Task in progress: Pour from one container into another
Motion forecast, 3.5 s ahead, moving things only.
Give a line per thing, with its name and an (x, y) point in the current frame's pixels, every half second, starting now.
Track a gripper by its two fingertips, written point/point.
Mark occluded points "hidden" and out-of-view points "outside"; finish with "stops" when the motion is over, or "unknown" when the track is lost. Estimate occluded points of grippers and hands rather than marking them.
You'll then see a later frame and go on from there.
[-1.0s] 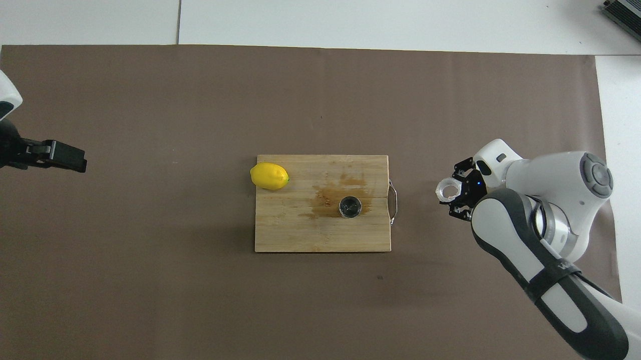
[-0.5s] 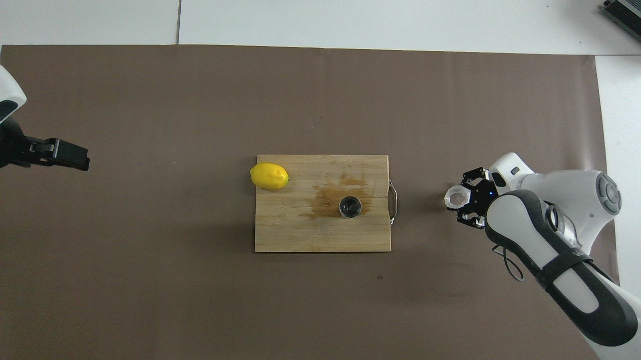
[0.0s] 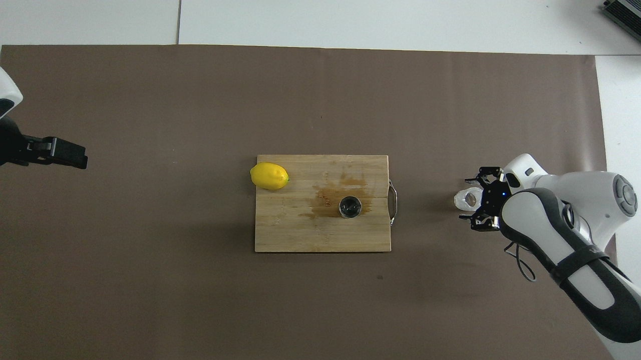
robot's right gripper: (464, 183)/(460, 214) (476, 177)/(466, 211) (504, 169)/(484, 201) (546, 148)/(504, 169) (570, 142)/(516, 148) (585, 157)/(530, 156) (590, 162)/(534, 160) (588, 169)/(532, 167)

